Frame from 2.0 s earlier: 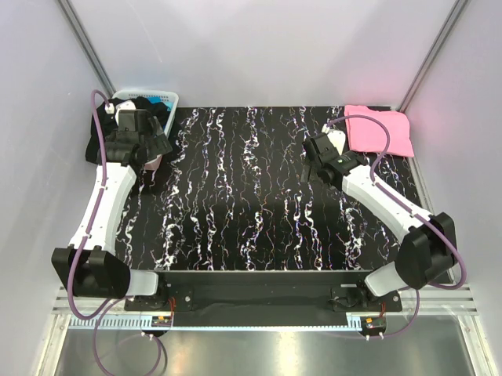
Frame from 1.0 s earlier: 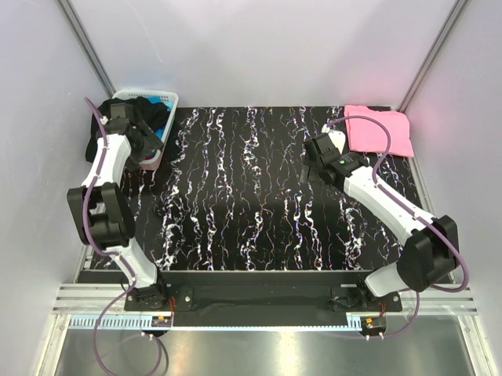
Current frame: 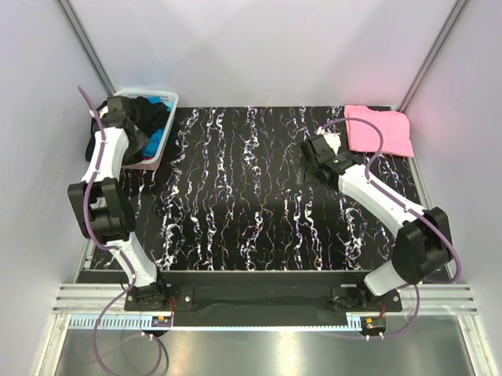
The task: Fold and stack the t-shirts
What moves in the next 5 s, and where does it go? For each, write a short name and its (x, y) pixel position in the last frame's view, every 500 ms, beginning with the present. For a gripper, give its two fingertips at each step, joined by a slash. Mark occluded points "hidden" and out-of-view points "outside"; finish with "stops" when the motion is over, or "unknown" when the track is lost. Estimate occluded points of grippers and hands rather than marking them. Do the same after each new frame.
black t-shirt with blue star print: (124, 128) (124, 128) (132, 125) (151, 132) (165, 157) (193, 179) (207, 193) (216, 204) (224, 214) stops
left gripper: (147, 141)/(131, 156) (144, 149)/(134, 159) (157, 134)/(152, 141) (211, 147)/(208, 151) (230, 205)/(226, 209) (286, 262)/(282, 265) (280, 252)/(270, 259) (252, 220)/(235, 233) (225, 189)/(203, 203) (207, 172)/(179, 187) (185, 176)/(161, 193)
right gripper: (300, 183)/(319, 185) (300, 183)/(319, 185) (302, 182)/(321, 184) (309, 183)/(328, 186) (319, 183)/(337, 189) (322, 183)/(340, 190) (317, 186)/(335, 193) (310, 191)/(328, 197) (302, 199)/(321, 203) (278, 230)/(297, 230) (256, 255)/(278, 250)

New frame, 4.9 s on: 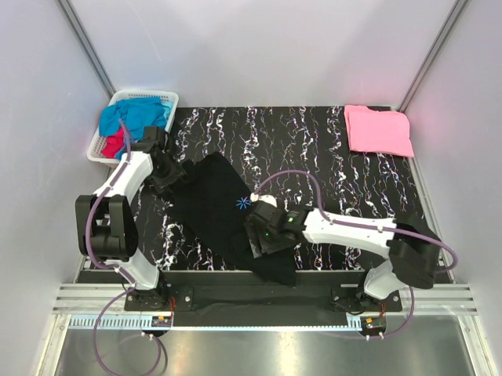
black t-shirt with blue star print: (224, 214) (224, 214) (248, 198) (265, 195) (265, 195) (265, 195) (265, 195) (265, 194) (253, 194) (247, 195) (251, 200)
left gripper: (184, 176)/(161, 193) (186, 176)/(161, 193) (187, 172)/(165, 189) (186, 182)/(165, 195) (199, 196)/(182, 209) (199, 200)/(186, 211) (199, 196)/(191, 204) (193, 181)/(190, 184) (189, 169)/(186, 173) (181, 163)/(178, 167) (169, 159)/(166, 164)
right gripper: (255, 257)/(278, 251) (262, 244)/(277, 243) (320, 186)/(325, 187) (329, 174)/(335, 176) (331, 177)/(348, 185) (329, 191)/(350, 201) (320, 209)/(344, 219) (306, 223)/(333, 232) (297, 212)/(318, 219) (304, 197)/(315, 201) (329, 186)/(334, 190)

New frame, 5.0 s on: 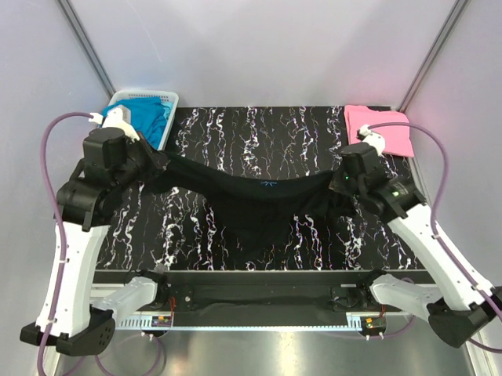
black t-shirt with blue star print: (251, 201) (252, 201) (268, 200) (268, 185) stops
left gripper: (168, 158)/(165, 164) (170, 156)/(167, 161) (203, 152)/(199, 155) (208, 138)/(203, 142) (217, 135)/(196, 149) (215, 146)/(192, 159) (208, 151)/(186, 164) (202, 155)/(181, 168) (201, 156)/(182, 168) (200, 157)/(184, 168) (199, 157)/(186, 166)
right gripper: (331, 185)/(335, 189) (338, 186)/(342, 189) (317, 173)/(322, 175) (317, 158)/(322, 161) (314, 155)/(328, 161) (322, 161)/(338, 168) (318, 169)/(339, 177) (315, 175)/(340, 185) stops

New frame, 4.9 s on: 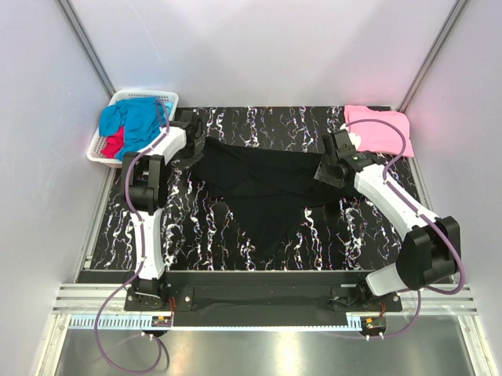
black t-shirt with blue star print: (268, 185) (268, 185) (251, 186) (232, 189) (228, 194) (229, 197) (229, 197) (229, 197) (229, 197) (230, 197) (239, 194)
left gripper: (199, 157)/(185, 168) (195, 151)/(190, 155) (175, 142)/(171, 146) (155, 135)/(151, 139) (151, 144)/(147, 148) (155, 152)/(150, 156) (155, 157)/(151, 161) stops
right gripper: (316, 178)/(341, 187) (316, 186)/(340, 194) (320, 176)/(338, 183) (325, 165)/(338, 171) (311, 162)/(326, 166) (292, 162)/(310, 165) (276, 155)/(295, 157) (274, 154)/(292, 155) (275, 155)/(290, 156) (282, 156)/(293, 156) (309, 141)/(315, 143)

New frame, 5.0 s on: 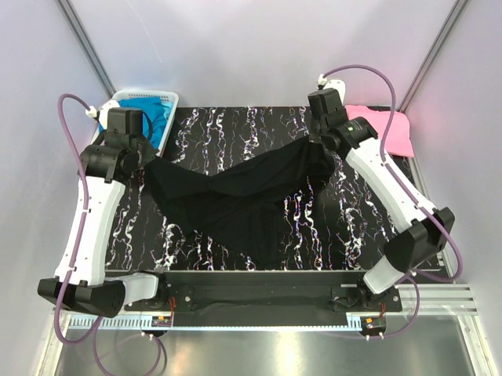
black t-shirt with blue star print: (239, 194) (250, 195) (258, 197) (261, 203) (264, 208) stops
left gripper: (153, 157)/(148, 161) (148, 158)/(144, 162) (146, 159)/(143, 163) (151, 160)/(147, 163) (155, 161)/(151, 164) (163, 162)/(159, 165) (171, 164)/(167, 167) (176, 165)/(172, 168) stops
right gripper: (311, 140)/(316, 142) (334, 147)/(338, 150) (349, 154)/(352, 157) (350, 160)/(354, 163) (351, 167)/(356, 169) (338, 176)/(350, 179) (324, 185)/(343, 189) (313, 193)/(337, 196) (329, 196)/(350, 201) (333, 194)/(353, 200) (325, 190)/(346, 196)

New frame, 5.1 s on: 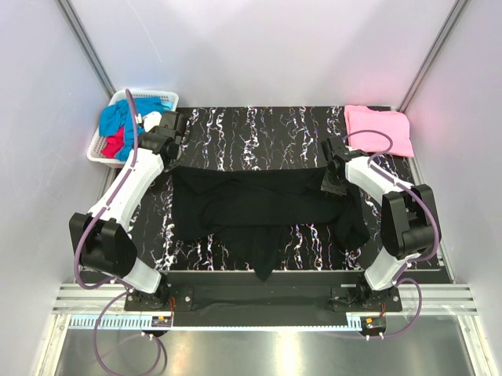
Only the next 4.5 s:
black t-shirt with blue star print: (265, 211) (265, 211) (265, 211) (265, 211) (265, 211) (265, 211) (265, 212) (260, 213) (238, 215) (234, 216)
left gripper: (175, 165)/(171, 168) (174, 165)/(171, 168) (174, 165)/(170, 168) (174, 166)/(171, 168) (175, 167)/(171, 169) (174, 166)/(171, 168) (173, 163)/(169, 166) (169, 165)/(165, 168) (154, 171)/(150, 175) (153, 174)/(149, 177)
right gripper: (322, 189)/(344, 195) (323, 188)/(343, 193) (323, 188)/(343, 191) (325, 185)/(341, 188) (328, 180)/(340, 183) (336, 173)/(344, 176) (345, 168)/(352, 171) (331, 198)/(354, 206) (324, 199)/(347, 207) (321, 195)/(344, 203)

